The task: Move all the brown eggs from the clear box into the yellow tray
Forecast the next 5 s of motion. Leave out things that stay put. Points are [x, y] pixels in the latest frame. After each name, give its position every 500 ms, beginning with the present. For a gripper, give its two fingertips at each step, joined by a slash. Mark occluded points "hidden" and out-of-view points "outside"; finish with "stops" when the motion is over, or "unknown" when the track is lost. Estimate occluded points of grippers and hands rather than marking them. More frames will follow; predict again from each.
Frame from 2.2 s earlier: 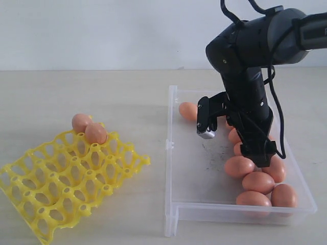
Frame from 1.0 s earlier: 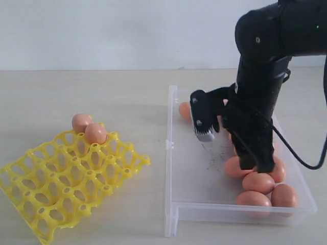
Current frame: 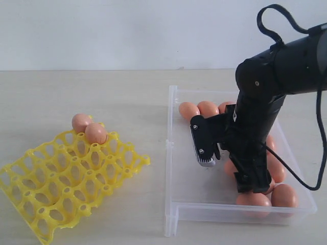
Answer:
brown egg: [239, 167] [227, 159] [214, 151] [203, 100] [168, 87] [122, 106] [107, 133] [107, 137] [108, 140] [110, 145] [110, 145]
robot's right gripper: [241, 187]/[228, 148] [242, 186]/[231, 150] [227, 167]/[225, 148] [216, 114]/[234, 108] [161, 99]/[175, 91] [105, 122]/[117, 116] [102, 140]/[116, 134] [101, 143]/[114, 136] [101, 147]/[118, 138] [119, 91]/[138, 78] [207, 93]/[227, 77]

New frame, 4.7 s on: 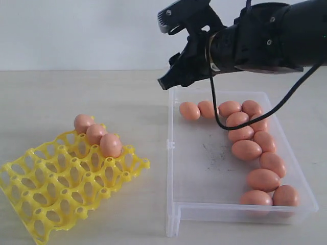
robot's right gripper: [173, 70]/[195, 56] [225, 106]/[243, 91] [217, 90]/[218, 90] [215, 89]/[216, 89] [215, 89]/[215, 89] [215, 89]/[215, 89] [215, 89]/[215, 89] [215, 89]/[215, 89] [215, 89]/[215, 89] [215, 89]/[215, 89] [205, 84]/[206, 84]

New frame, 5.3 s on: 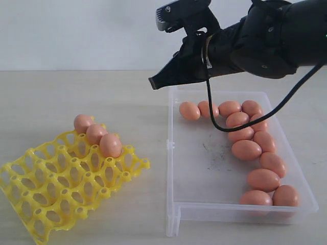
brown egg: [190, 111] [190, 111] [190, 111] [190, 111] [190, 111] [190, 110] [191, 110] [178, 103] [185, 105] [186, 91] [170, 99]
brown egg: [208, 110] [208, 110] [208, 110] [208, 110] [208, 110] [209, 109] [210, 109] [201, 106] [199, 103] hidden hidden
clear plastic box: [237, 158] [237, 158] [237, 158] [237, 158] [237, 158] [236, 157] [235, 156] [224, 151] [219, 147] stops
robot's right gripper: [176, 68]/[176, 68] [240, 115]/[241, 115] [202, 112]/[212, 94] [195, 96]/[208, 82] [184, 118]/[195, 104] [183, 122]/[194, 106] [183, 119]/[190, 107] [168, 106]/[181, 101] [169, 104]/[184, 100] [187, 97]/[204, 93] [164, 89]/[180, 85]

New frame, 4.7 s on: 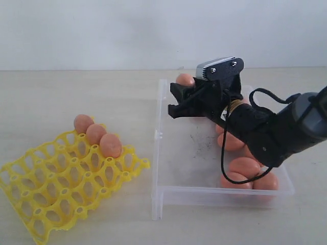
brown egg: [110, 145] [110, 145] [110, 145] [110, 145] [110, 145] [110, 145] [110, 145] [110, 145] [115, 147] [106, 151] [105, 151]
brown egg: [185, 83] [160, 110] [136, 134] [117, 153] [122, 149] [102, 161] [107, 159] [121, 153] [129, 157] [122, 159] [119, 163]
brown egg: hidden hidden hidden [198, 104] [198, 104] [198, 104] [202, 102] [207, 101] [213, 101] stops
yellow egg tray: [71, 180] [71, 180] [71, 180] [71, 180] [71, 180] [71, 180] [71, 180] [71, 180] [67, 178] [61, 182] [59, 182]
clear plastic box: [219, 147] [219, 147] [219, 147] [219, 147] [219, 147] [219, 147] [227, 145] [238, 143] [245, 143] stops
robot's right gripper: [173, 86]/[190, 81] [144, 110]/[157, 103] [127, 138]/[139, 130] [96, 170]/[110, 158] [110, 160]/[125, 148] [98, 159]/[112, 149] [88, 177]/[105, 165] [111, 161]/[127, 151] [118, 164]/[134, 157] [109, 166]/[126, 160] [104, 170]/[122, 162]

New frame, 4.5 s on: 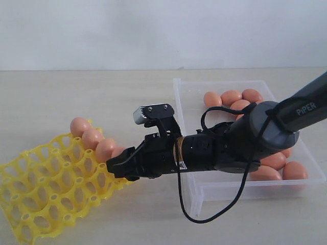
brown egg: [106, 151] [105, 151] [105, 152] [104, 152] [103, 152] hidden hidden [104, 142] hidden hidden hidden
brown egg: [122, 159] [119, 163] [116, 166] [115, 168] [115, 168] hidden hidden [122, 157] [122, 157] hidden hidden
yellow egg tray: [61, 182] [59, 182] [58, 182] [57, 182] [57, 182] [57, 182] [60, 179] [66, 176] [67, 175] [73, 172] [89, 165]
robot's right gripper: [109, 166]/[126, 160] [104, 170]/[122, 162] [108, 161]/[128, 152] [119, 177]/[119, 177] [124, 178]/[124, 178] [84, 183]/[85, 183] [64, 199]/[64, 199] [100, 164]/[100, 164] [42, 185]/[42, 185] [65, 175]/[65, 175] [104, 146]/[104, 146]

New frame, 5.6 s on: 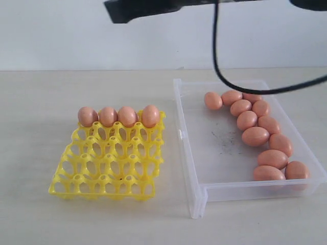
robot's right gripper: outside outside [312, 18]/[312, 18] [253, 98]/[254, 98] [160, 49]/[162, 47] [256, 43]/[256, 43] outside [245, 14]/[246, 14] [234, 97]/[252, 84] [202, 99]/[216, 91] [209, 98]/[223, 93]

